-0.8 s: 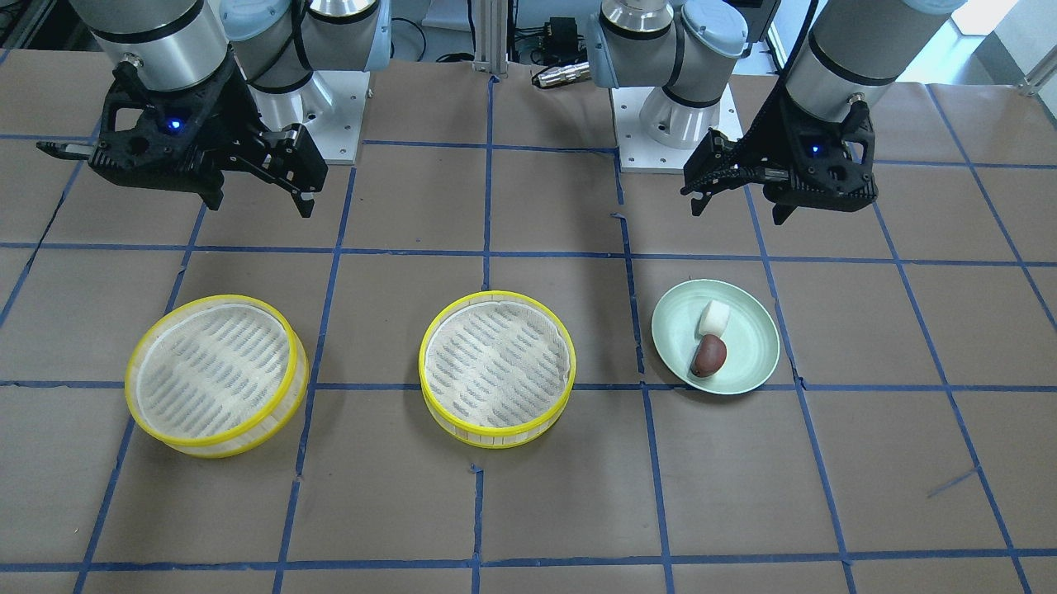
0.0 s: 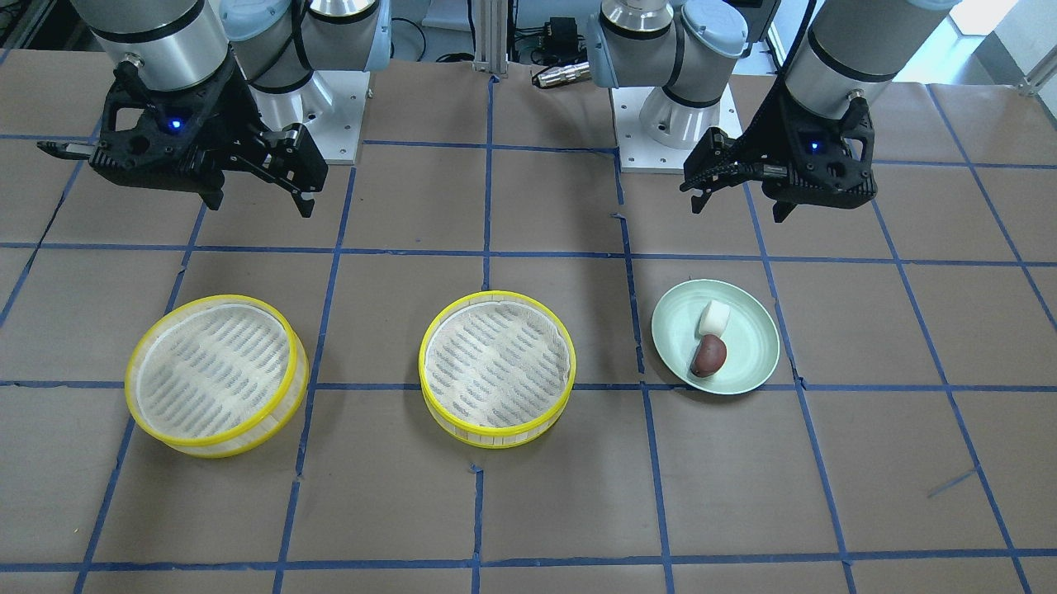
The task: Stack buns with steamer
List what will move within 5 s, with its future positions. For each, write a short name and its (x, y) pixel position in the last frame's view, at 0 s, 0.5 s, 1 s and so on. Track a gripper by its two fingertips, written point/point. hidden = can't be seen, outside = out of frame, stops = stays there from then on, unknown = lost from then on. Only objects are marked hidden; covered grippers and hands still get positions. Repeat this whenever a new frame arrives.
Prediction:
yellow-rimmed steamer tray: (216, 375) (216, 375) (216, 375) (216, 375) (216, 375) (216, 375) (216, 374) (211, 373) (206, 371) (202, 370) (326, 368)
white bun: (713, 317) (713, 317) (713, 317) (713, 317) (713, 320) (717, 321) (725, 313) (644, 332) (564, 351) (483, 369) hidden
brown bun: (709, 355) (709, 355) (709, 355) (709, 355) (710, 360) (715, 365) (727, 366) stops
robot's left gripper: (771, 224)/(697, 217) (762, 310)/(695, 302) (772, 330)/(710, 323) (750, 312)/(695, 304) (731, 301)/(689, 294) (727, 304)/(723, 304) (726, 281)/(723, 281) (602, 313)/(600, 313) (533, 353)/(519, 354) (577, 353)/(522, 354) (723, 355)/(660, 348)
robot's right gripper: (306, 210)/(223, 203) (306, 210)/(223, 203) (305, 211)/(222, 204) (300, 213)/(217, 206) (227, 230)/(142, 227) (148, 296)/(71, 297) (165, 356)/(103, 358) (163, 368)/(117, 368) (140, 371)/(132, 371) (128, 363)/(122, 363) (244, 364)/(238, 364)

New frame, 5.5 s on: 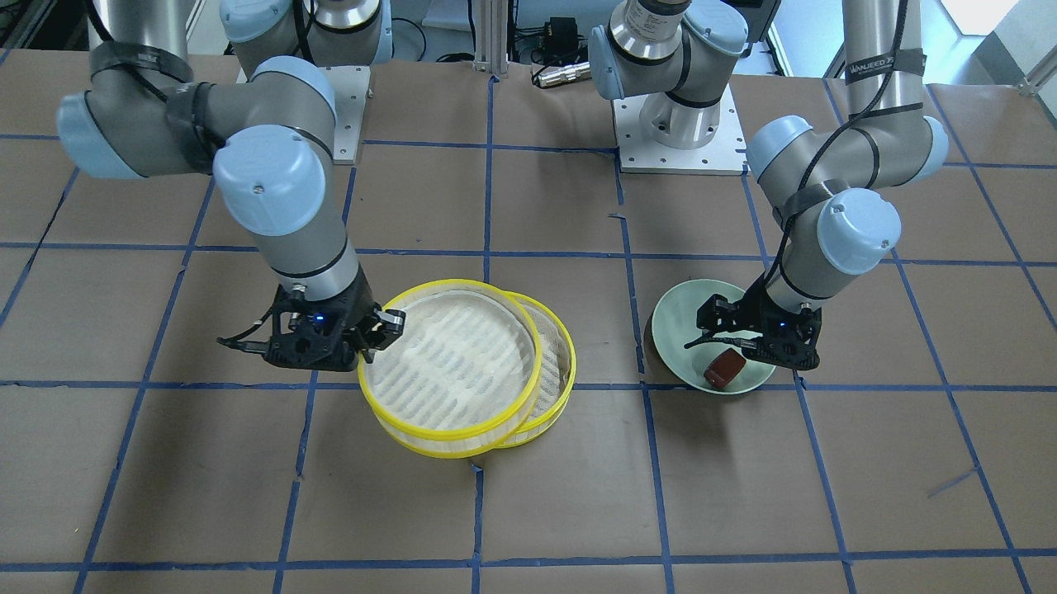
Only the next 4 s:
yellow-rimmed steamer tray: (451, 366) (483, 362) (496, 358) stops
brown bun: (723, 368) (723, 369) (721, 366) (717, 360) (649, 349) (573, 336) (504, 325) stops
robot's left gripper: (762, 347)/(707, 336) (750, 350)/(709, 343) (744, 354)/(740, 354) (691, 333)/(687, 333) (568, 309)/(565, 309) (553, 318)/(543, 319) (592, 316)/(529, 316) (712, 271)/(641, 268) (786, 194)/(713, 197)
robot's right gripper: (367, 355)/(361, 354) (416, 351)/(410, 350) (414, 350)/(408, 349) (420, 346)/(414, 346) (427, 344)/(410, 343) (434, 337)/(375, 334) (348, 276)/(273, 265) (325, 211)/(247, 200) (326, 197)/(246, 192)

